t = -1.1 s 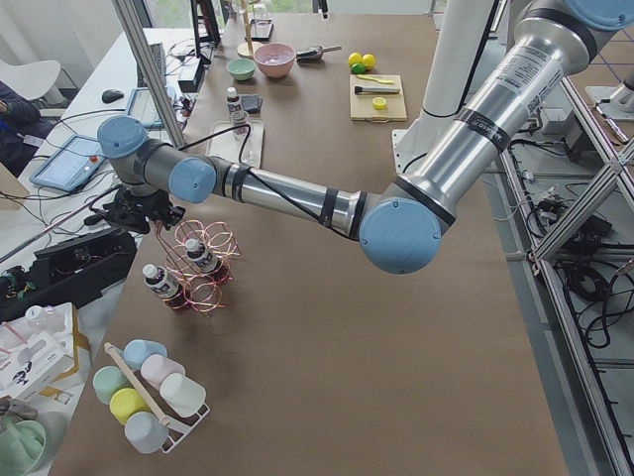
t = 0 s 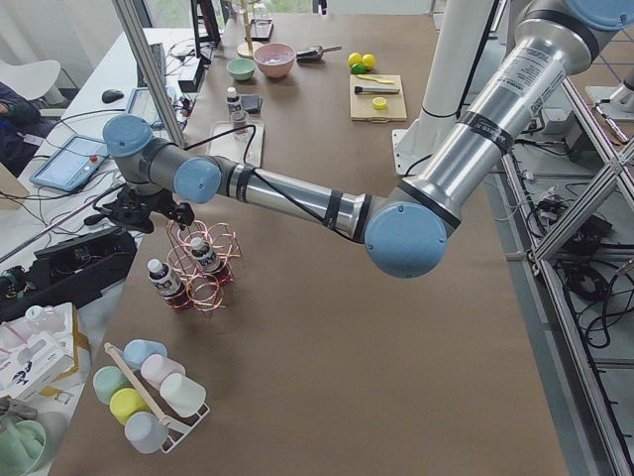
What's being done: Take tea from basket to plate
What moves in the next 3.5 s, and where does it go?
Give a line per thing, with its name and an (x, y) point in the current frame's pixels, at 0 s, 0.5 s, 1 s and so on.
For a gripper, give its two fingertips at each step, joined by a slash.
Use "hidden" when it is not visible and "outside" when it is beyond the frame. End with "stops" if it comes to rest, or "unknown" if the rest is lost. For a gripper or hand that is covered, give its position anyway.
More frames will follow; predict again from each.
robot's left gripper: (183, 228)/(150, 218) (199, 216)/(166, 205) (235, 226)/(206, 206) (264, 281)/(246, 252) (271, 340)/(268, 305) (275, 372)/(276, 336) (283, 377)/(281, 341) (283, 375)/(281, 338)

